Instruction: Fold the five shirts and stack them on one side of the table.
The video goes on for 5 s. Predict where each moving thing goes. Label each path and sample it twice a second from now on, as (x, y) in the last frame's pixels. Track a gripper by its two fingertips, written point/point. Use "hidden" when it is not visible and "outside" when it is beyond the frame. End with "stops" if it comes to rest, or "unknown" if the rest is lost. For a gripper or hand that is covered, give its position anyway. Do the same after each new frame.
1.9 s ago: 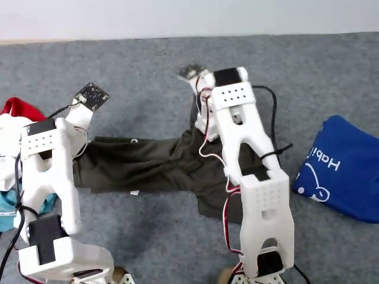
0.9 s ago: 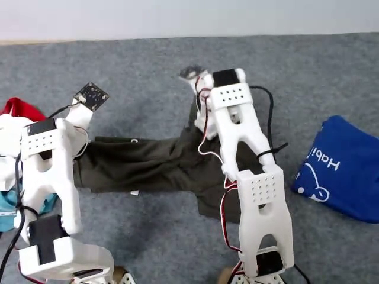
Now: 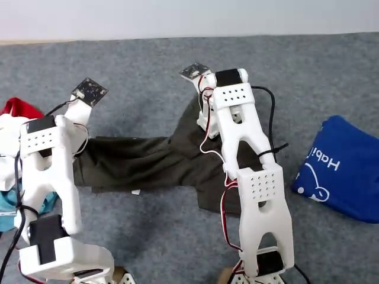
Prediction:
dark olive green T-shirt: (178, 159) (178, 153) (178, 154) (178, 154) (177, 155) (175, 137) (171, 96) (191, 108) (185, 154) (175, 159) (180, 156)
left gripper: (83, 151)/(87, 153) (83, 150)/(87, 153) (88, 149)/(92, 151) (88, 149)/(92, 151) (88, 149)/(92, 151) (69, 109)/(74, 111) (25, 25)/(32, 27) outside outside (70, 80)/(76, 82) (98, 76)/(103, 78)
right gripper: (206, 127)/(210, 125) (208, 104)/(212, 102) (203, 115)/(207, 112) (203, 109)/(207, 107) (198, 111)/(202, 108) (227, 81)/(232, 79) (302, 25)/(309, 22) outside outside (275, 95)/(281, 92) (259, 72)/(264, 70)

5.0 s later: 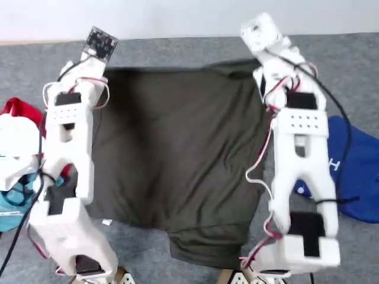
dark olive green T-shirt: (180, 156) (187, 114) (188, 140) (188, 153) (186, 156) stops
left gripper: (98, 76)/(103, 78) (98, 41)/(103, 43) (99, 86)/(103, 89) (95, 113)/(98, 116) (86, 134)/(89, 138) (87, 143)/(91, 149) (80, 134)/(91, 146) (81, 121)/(91, 128) (88, 121)/(98, 126) (97, 120)/(107, 125) (118, 115)/(128, 122)
right gripper: (259, 72)/(264, 70) (261, 29)/(266, 26) (260, 79)/(265, 76) (254, 121)/(258, 118) (245, 165)/(249, 162) (241, 194)/(248, 191) (236, 178)/(249, 172) (233, 154)/(245, 148) (244, 137)/(254, 132) (262, 121)/(272, 117) (276, 114)/(287, 110)

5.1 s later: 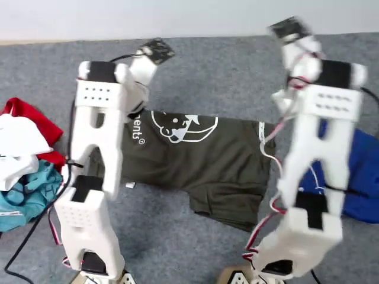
dark olive green T-shirt: (184, 159) (184, 159) (184, 159) (184, 159) (184, 157) (184, 155) (182, 151) (181, 148) stops
left gripper: (123, 114)/(133, 121) (193, 149)/(201, 159) (230, 199)/(233, 213) (229, 215)/(231, 228) (230, 214)/(232, 219) (228, 198)/(229, 202) (225, 168)/(227, 173) (223, 156)/(224, 160) (217, 140)/(221, 149) (205, 142)/(210, 153) (196, 156)/(200, 165)
right gripper: (278, 113)/(290, 108) (349, 151)/(360, 151) (364, 186)/(374, 189) (365, 186)/(375, 190) (365, 186)/(375, 190) (365, 186)/(375, 190) (359, 190)/(369, 193) (354, 186)/(364, 190) (351, 184)/(362, 188) stops

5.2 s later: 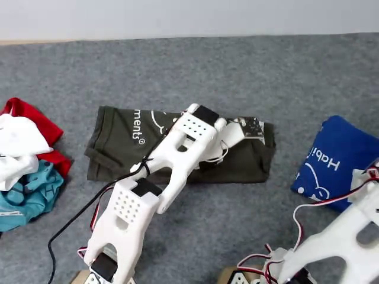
dark olive green T-shirt: (181, 148) (181, 148) (181, 148) (178, 150) (178, 150) (178, 150) (176, 149) (192, 149) (208, 149) (220, 150) (224, 151)
left gripper: (193, 161)/(197, 169) (143, 119)/(152, 127) (90, 136)/(101, 143) (78, 163)/(86, 170) (73, 146)/(86, 154) (89, 150)/(113, 158) (97, 150)/(101, 152) (146, 146)/(150, 149) (194, 142)/(198, 146) (234, 141)/(237, 144) (251, 142)/(255, 146)

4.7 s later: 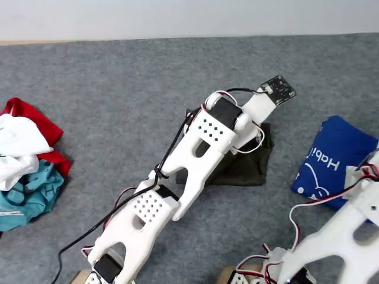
dark olive green T-shirt: (223, 150) (226, 151) (226, 153) (228, 156) (229, 159) (230, 161) (231, 161) (231, 161) (230, 160) (228, 157) (226, 154)
left gripper: (245, 141)/(248, 144) (256, 143)/(259, 147) (235, 118)/(246, 128) (248, 151)/(255, 159) (257, 173)/(260, 180) (247, 152)/(251, 158) (247, 135)/(253, 141) (240, 123)/(247, 130) (214, 121)/(222, 128) (209, 116)/(218, 123) (209, 113)/(219, 121)

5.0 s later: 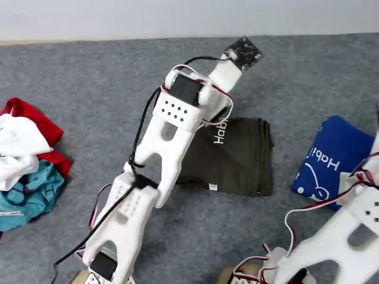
dark olive green T-shirt: (226, 154) (226, 154) (219, 157) (218, 157) (218, 157) (218, 157) (218, 157) (219, 157) (221, 155) (223, 154) (227, 151)
left gripper: (209, 113)/(219, 121) (185, 169)/(191, 175) (171, 179)/(176, 183) (173, 133)/(181, 140) (106, 128)/(117, 131) (60, 141)/(72, 142) (49, 150)/(60, 150) stops
right gripper: (339, 188)/(349, 191) (338, 188)/(348, 191) (335, 186)/(346, 189) (312, 175)/(323, 177) (270, 160)/(282, 160) (248, 147)/(264, 147) (246, 138)/(259, 137) (251, 132)/(261, 132) (255, 129)/(263, 128) (259, 125)/(265, 125) (263, 120)/(267, 120)

